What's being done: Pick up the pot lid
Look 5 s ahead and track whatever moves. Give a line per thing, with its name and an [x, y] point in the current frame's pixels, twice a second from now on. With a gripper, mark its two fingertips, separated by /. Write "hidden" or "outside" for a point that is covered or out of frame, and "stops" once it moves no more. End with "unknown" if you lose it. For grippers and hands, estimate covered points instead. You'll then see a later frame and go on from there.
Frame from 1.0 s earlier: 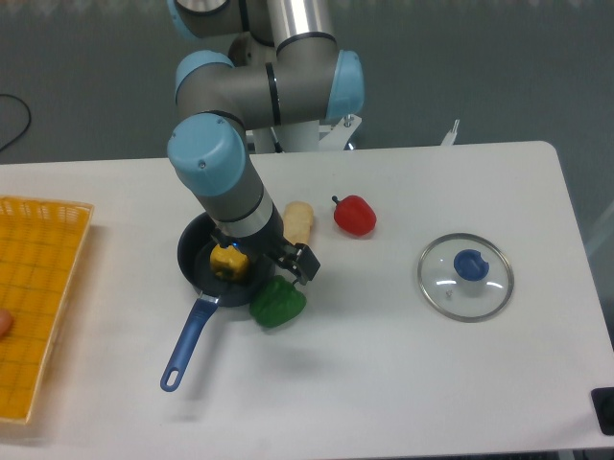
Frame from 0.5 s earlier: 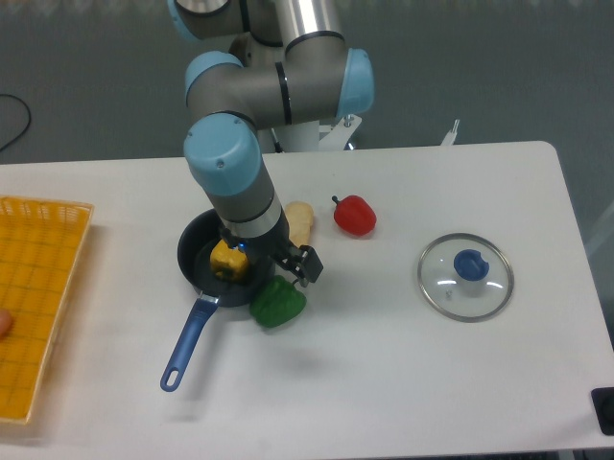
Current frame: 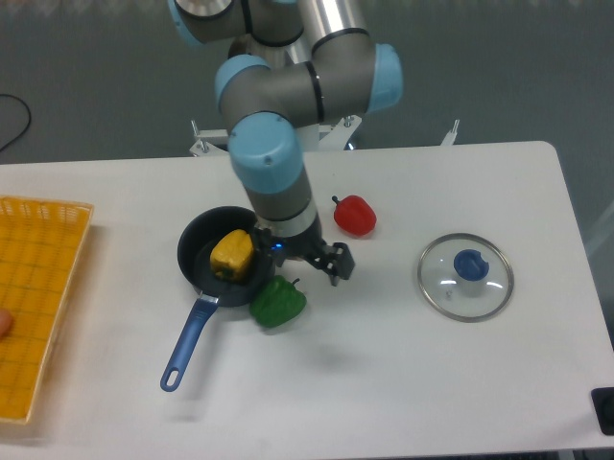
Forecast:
gripper: [334, 279]/[283, 261] [401, 279]/[348, 265] [459, 272]/[408, 254] [477, 271]/[437, 240] [495, 264]/[462, 228] [494, 281]/[460, 245] [490, 280]/[456, 245] [485, 280]/[456, 250] [483, 277]/[460, 254] [487, 276]/[468, 257] [479, 266]/[459, 247]

